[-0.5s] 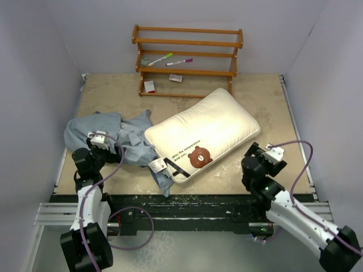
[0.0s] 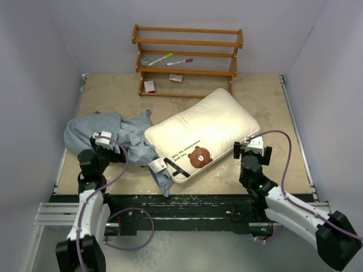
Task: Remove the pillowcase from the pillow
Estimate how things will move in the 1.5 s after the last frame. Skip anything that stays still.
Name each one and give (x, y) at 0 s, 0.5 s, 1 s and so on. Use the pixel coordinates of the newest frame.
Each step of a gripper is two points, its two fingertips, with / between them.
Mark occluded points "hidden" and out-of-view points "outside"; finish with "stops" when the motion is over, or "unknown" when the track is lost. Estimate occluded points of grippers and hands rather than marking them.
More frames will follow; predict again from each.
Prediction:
robot's left gripper: (109, 141)/(128, 146) (105, 148)/(124, 150) stops
robot's right gripper: (242, 144)/(263, 147) (252, 139)/(272, 147) (243, 142)/(265, 144) (246, 142)/(268, 146)

